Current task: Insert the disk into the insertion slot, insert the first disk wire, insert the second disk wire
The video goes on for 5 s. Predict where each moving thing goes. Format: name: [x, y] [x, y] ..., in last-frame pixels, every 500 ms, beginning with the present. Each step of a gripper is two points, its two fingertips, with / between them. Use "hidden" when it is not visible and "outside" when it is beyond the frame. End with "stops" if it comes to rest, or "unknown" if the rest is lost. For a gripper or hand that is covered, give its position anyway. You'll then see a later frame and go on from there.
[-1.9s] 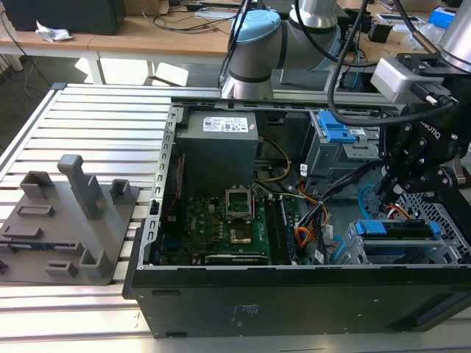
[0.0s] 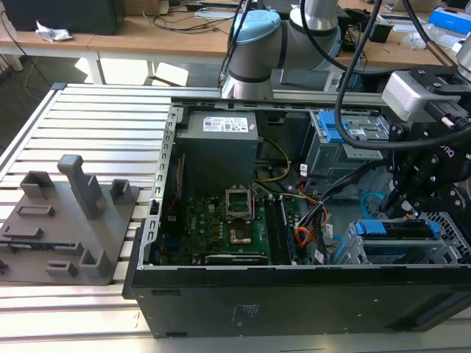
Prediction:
gripper: [393, 208]/[396, 212] [394, 208]/[397, 212] [395, 208]/[397, 212] [395, 210]/[398, 214] [395, 211]/[398, 215] [395, 212]/[397, 216] [394, 213]/[397, 217] [396, 213]/[398, 217] [399, 215]/[401, 219] stops

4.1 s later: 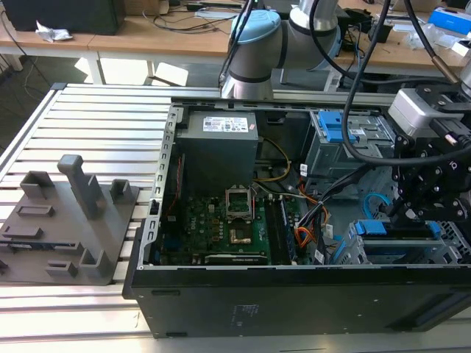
gripper: [399, 215]/[402, 219] [401, 216]/[403, 220] [401, 216]/[404, 220] [402, 216]/[405, 221] [401, 218]/[404, 222] [401, 218]/[403, 222] [401, 218]/[404, 222] [402, 220]/[405, 224] [402, 220]/[405, 224] [405, 212]/[411, 221] [411, 204]/[416, 212]

